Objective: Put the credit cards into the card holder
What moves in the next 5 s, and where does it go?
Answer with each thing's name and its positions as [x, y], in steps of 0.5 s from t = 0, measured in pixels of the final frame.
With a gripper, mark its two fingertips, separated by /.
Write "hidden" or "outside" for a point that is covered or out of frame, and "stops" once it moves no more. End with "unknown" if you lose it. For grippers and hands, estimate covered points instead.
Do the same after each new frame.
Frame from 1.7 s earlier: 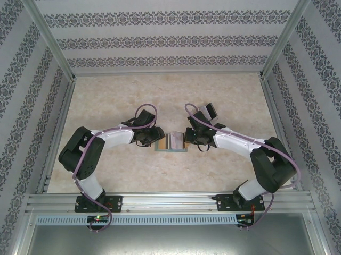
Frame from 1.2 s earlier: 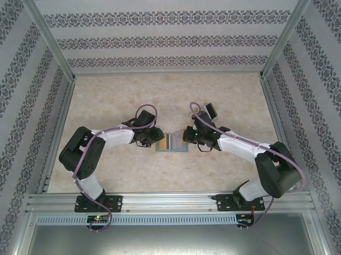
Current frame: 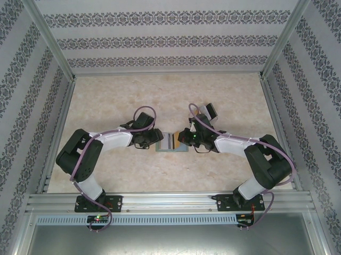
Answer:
orange credit card with black stripe: [179, 140] [179, 139] [178, 139] [173, 140] [170, 141] [167, 140] [167, 141] [167, 141] [168, 141] hidden hidden
robot's left gripper: [152, 142]/[161, 138] [155, 142]/[161, 139] [155, 142]/[161, 140] [155, 142]/[161, 140] [155, 142]/[161, 140] [155, 142]/[161, 139] [155, 142]/[163, 138] [155, 142]/[165, 137] [159, 140]/[166, 136] [176, 129]/[182, 124] [178, 135]/[185, 131]
robot's right gripper: [178, 138]/[179, 138] [177, 138]/[177, 138] [178, 136]/[179, 136] [176, 140]/[176, 140] [170, 141]/[170, 141] [167, 139]/[168, 140] [176, 132]/[182, 134] [185, 141]/[193, 141] [186, 140]/[190, 140] [183, 140]/[186, 141] [189, 138]/[193, 139]

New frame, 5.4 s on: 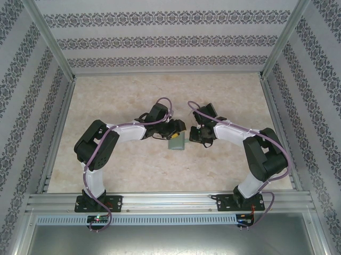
robot's left gripper: [179, 134]/[186, 130] [180, 134]/[187, 130] [179, 134]/[186, 131] [169, 125]/[178, 122] [167, 135]/[174, 132] [168, 141]/[176, 138] [169, 141]/[176, 138] [169, 140]/[175, 138] [170, 140]/[175, 139] stops
robot's right gripper: [193, 139]/[195, 139] [195, 139]/[197, 139] [195, 137]/[195, 137] [195, 138]/[195, 138] [194, 138]/[194, 138] [191, 135]/[194, 136] [189, 137]/[191, 137] [190, 136]/[190, 136] [183, 136]/[183, 136] stops

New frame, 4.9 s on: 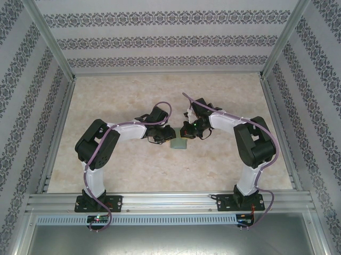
robot's right gripper: [181, 137]/[181, 137] [180, 138]/[180, 138] [179, 139]/[179, 139] [181, 137]/[181, 137] [182, 137]/[182, 137] [187, 135]/[187, 135] [185, 135]/[185, 135] [183, 136]/[183, 136] [182, 137]/[182, 137] [182, 137]/[182, 137] [182, 134]/[189, 135]

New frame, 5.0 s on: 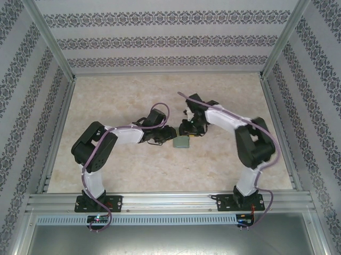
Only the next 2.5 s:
robot's left gripper: [172, 138]/[176, 136] [135, 115]/[152, 112] [101, 114]/[120, 113] [99, 104]/[119, 103] [100, 111]/[119, 111] [99, 121]/[118, 121]
robot's right gripper: [182, 135]/[188, 135] [233, 126]/[249, 129] [226, 115]/[242, 117] [226, 116]/[244, 118] stops

